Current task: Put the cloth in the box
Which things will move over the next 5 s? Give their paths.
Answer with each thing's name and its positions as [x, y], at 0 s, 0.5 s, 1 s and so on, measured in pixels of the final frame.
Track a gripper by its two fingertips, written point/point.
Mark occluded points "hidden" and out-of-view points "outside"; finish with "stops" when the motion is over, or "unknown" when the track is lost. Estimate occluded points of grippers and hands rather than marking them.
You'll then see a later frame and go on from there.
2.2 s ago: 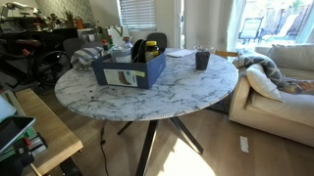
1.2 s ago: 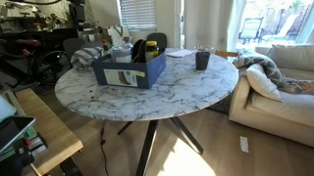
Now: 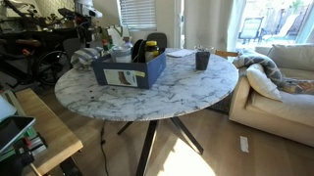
grey and white striped cloth: [86, 58] [86, 58] [86, 58] [86, 59] [85, 59] [80, 55] [79, 48] [81, 41] [80, 23] [82, 5] [77, 1]
gripper: [88, 47]/[82, 43] [91, 46]/[85, 41] [93, 53]/[89, 48] [95, 59]/[93, 56] [92, 57]/[92, 57] [78, 46]/[78, 46] [75, 35]/[75, 35] [79, 21]/[79, 21] outside outside outside

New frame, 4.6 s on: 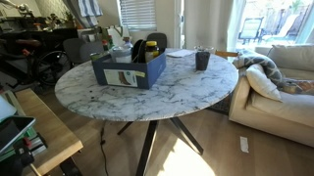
grey and white striped cloth: [82, 1] [76, 2] [86, 2] [95, 4] [101, 6] [106, 7] [131, 15] [128, 25] [127, 30] [128, 36] [129, 43]

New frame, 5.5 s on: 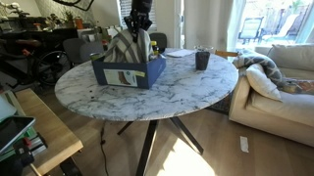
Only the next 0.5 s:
gripper: [135, 42]/[136, 42] [144, 55]/[145, 55]

